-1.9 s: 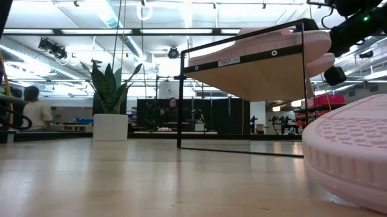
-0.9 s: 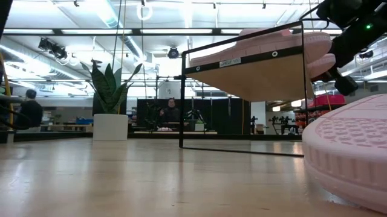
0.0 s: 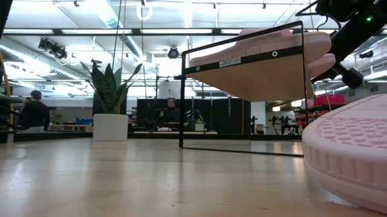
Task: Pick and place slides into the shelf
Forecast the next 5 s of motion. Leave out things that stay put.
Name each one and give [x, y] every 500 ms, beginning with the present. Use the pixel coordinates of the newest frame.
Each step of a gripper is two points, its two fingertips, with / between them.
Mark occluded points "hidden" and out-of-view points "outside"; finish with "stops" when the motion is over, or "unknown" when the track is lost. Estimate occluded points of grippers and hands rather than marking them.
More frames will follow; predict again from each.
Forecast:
pink slide sandal: [354, 151] [354, 151] [354, 151] [354, 151] [354, 151] [354, 151] [354, 151] [354, 151] [354, 151] [354, 151] [362, 102]
robot's right gripper: [297, 76]/[305, 84] [296, 76]/[308, 86] [298, 78]/[312, 88] [301, 76]/[314, 86] [295, 51]/[307, 61] [383, 14]/outside [384, 21]/outside outside outside outside outside

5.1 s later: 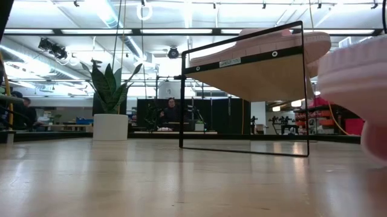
pink slide sandal: [364, 90] [358, 122] [357, 140] [357, 151] [357, 151] [355, 151] [346, 152] hidden [342, 2] hidden [267, 4]

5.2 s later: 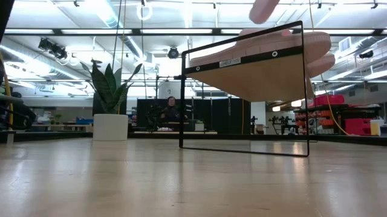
pink slide sandal: [267, 4] [288, 7] [285, 8] [253, 5] [245, 4] [243, 4] [232, 3] [221, 2] [217, 1] stops
robot's left gripper: outside outside outside [218, 4]/[226, 5] outside outside outside outside outside outside outside

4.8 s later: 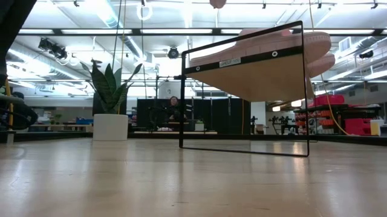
pink slide sandal: [218, 2] [229, 1] [227, 1] [226, 3] [233, 14] [233, 11] [227, 6] [225, 4] [228, 5] [238, 6] [252, 15]
robot's left gripper: outside outside outside outside [252, 9]/[252, 4] outside outside outside outside outside outside

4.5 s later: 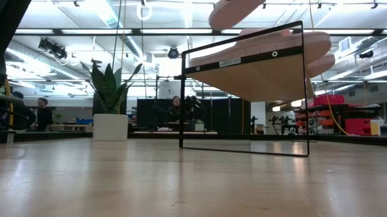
pink slide sandal: [238, 6] [252, 15] [265, 23] [268, 32] [264, 41] [262, 48] [262, 58] [263, 69] [263, 72] stops
robot's right gripper: outside outside outside [281, 14]/[277, 13] [274, 28]/[270, 27] [277, 32]/[273, 31] [281, 34]/[277, 34] [286, 48]/[281, 47] [288, 56]/[283, 55] [293, 63]/[287, 63] [295, 64]/[288, 63]

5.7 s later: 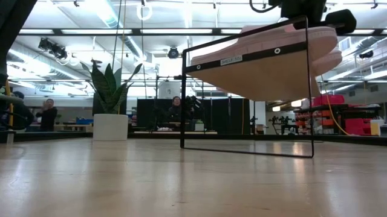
robot's left gripper: outside outside outside outside outside outside outside [247, 8]/[247, 8] [220, 33]/[220, 33] [201, 30]/[201, 30] [163, 50]/[163, 50]
robot's right gripper: [304, 64]/[296, 64] [315, 62]/[298, 64] [319, 60]/[302, 64] [327, 60]/[312, 64] [310, 38]/[301, 41] [330, 11]/[330, 11] outside outside [326, 26]/[326, 26] [318, 24]/[318, 24] [299, 18]/[299, 18]

